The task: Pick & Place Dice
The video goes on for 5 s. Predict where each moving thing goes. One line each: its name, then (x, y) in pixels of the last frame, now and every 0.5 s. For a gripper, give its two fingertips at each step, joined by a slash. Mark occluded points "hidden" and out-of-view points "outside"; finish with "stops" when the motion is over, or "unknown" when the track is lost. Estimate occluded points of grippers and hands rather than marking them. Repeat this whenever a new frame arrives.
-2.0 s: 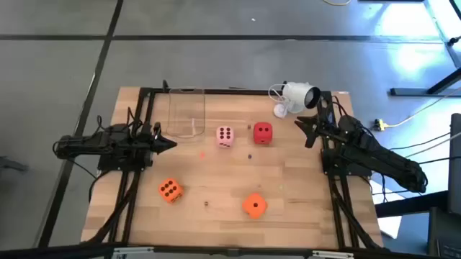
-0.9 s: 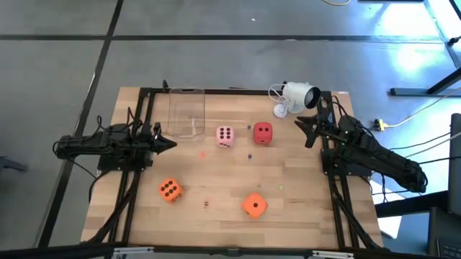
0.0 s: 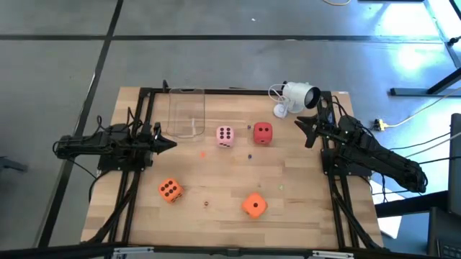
robot's left gripper: (177, 145)/(177, 145) (177, 144)/(177, 144) (175, 131)/(175, 131) (164, 110)/(164, 110) (166, 109)/(166, 109) (172, 105)/(172, 106) (174, 105)/(175, 109) (174, 106)/(176, 110) stops
robot's right gripper: (295, 121)/(297, 118) (295, 121)/(297, 117) (295, 120)/(298, 115) (307, 104)/(307, 101) (317, 108)/(316, 104) (316, 105)/(316, 98) (299, 101)/(301, 93) (278, 110)/(283, 95) (271, 125)/(274, 110) (269, 141)/(267, 126) (265, 144)/(264, 131)

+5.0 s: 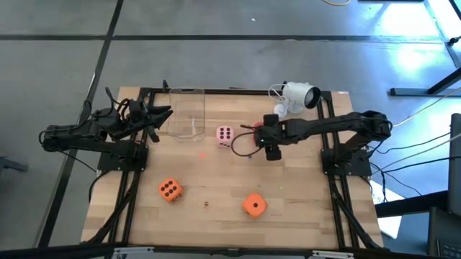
large red die: (263, 133) (263, 133) (261, 132) (262, 132) (261, 132) (250, 125) (228, 114) (219, 118) (220, 135) (217, 142) (213, 140)
robot's left gripper: (175, 109)/(177, 113) (176, 111)/(178, 115) (176, 111)/(178, 115) (177, 111)/(178, 115) (177, 111)/(178, 115) (176, 111)/(178, 115) (173, 106)/(174, 110) (179, 111)/(181, 115) (196, 128)/(197, 135) (200, 132)/(200, 143) (197, 129)/(197, 143)
robot's right gripper: (265, 144)/(264, 131) (261, 142)/(261, 129) (259, 138)/(259, 129) (260, 137)/(261, 130) (259, 136)/(261, 129) (248, 128)/(251, 122) (228, 114)/(230, 108) (219, 113)/(220, 109) (224, 140)/(225, 136) (218, 137)/(219, 135) (219, 132)/(220, 131)

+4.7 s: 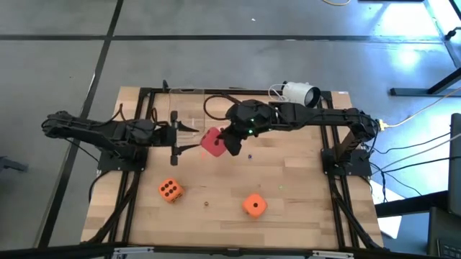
large red die: (215, 142) (213, 139) (212, 139) (211, 138) (211, 137) (210, 138) (211, 138) (215, 138) (217, 139) (219, 148) (230, 172)
robot's left gripper: (200, 134)/(200, 146) (199, 130)/(199, 144) (203, 135)/(202, 148) (204, 131)/(204, 144) (204, 131)/(205, 144) (205, 139)/(205, 142) (205, 140)/(205, 142) (205, 141)/(205, 141) (205, 141)/(205, 141) (205, 141)/(205, 141) (206, 148)/(206, 148)
robot's right gripper: (218, 134)/(219, 133) (217, 131)/(218, 130) (216, 132)/(216, 131) (216, 132)/(216, 132) (212, 131)/(212, 131) (209, 130)/(209, 130) (208, 130)/(210, 127) (207, 130)/(210, 125) (210, 131)/(211, 130) (214, 143)/(214, 143) (212, 156)/(212, 156)

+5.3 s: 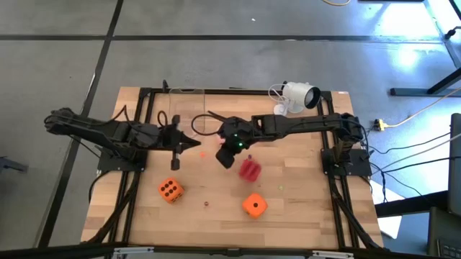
large red die: (250, 170) (260, 145) (263, 136) stops
robot's left gripper: (201, 143)/(201, 144) (200, 144)/(200, 144) (208, 147)/(208, 147) (220, 148)/(219, 150) (225, 136)/(223, 147) (229, 132)/(227, 144) (228, 131)/(226, 143) (226, 131)/(223, 142) (225, 136)/(224, 139) stops
robot's right gripper: (218, 154)/(218, 154) (221, 146)/(221, 146) (236, 127)/(237, 127) (263, 123)/(271, 118) (274, 125)/(283, 118) (281, 126)/(289, 119) (285, 130)/(292, 122) (284, 135)/(291, 128) (283, 134)/(290, 127) (281, 131)/(288, 124) (280, 131)/(288, 124)

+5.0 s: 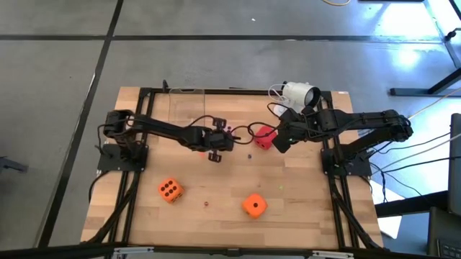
large pink die: (225, 135) (226, 127) (216, 110) (200, 99) (189, 96) (187, 99) (185, 101) (183, 101) stops
robot's left gripper: (227, 136)/(226, 138) (226, 129)/(226, 130) (213, 109)/(214, 110) (199, 99)/(199, 100) (189, 93)/(189, 93) (190, 96)/(190, 96) (184, 97)/(184, 97) (181, 95)/(181, 95) (183, 97)/(183, 97) (183, 99)/(184, 99) (179, 96)/(186, 100)

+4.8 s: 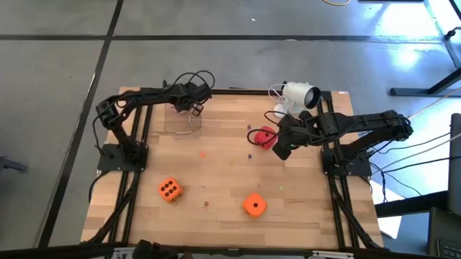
tiny orange die: (202, 155) (202, 155) (202, 155) hidden hidden hidden hidden hidden hidden (164, 178) (164, 178)
robot's left gripper: (180, 97)/(185, 100) (189, 105)/(195, 111) (200, 132)/(201, 141) (204, 148)/(201, 157) (201, 152)/(197, 159) (201, 150)/(198, 159) (203, 150)/(201, 158) stops
robot's right gripper: (279, 138)/(285, 130) (278, 137)/(284, 129) (278, 137)/(284, 128) (275, 137)/(282, 129) (274, 138)/(281, 130) (271, 137)/(278, 129) stops

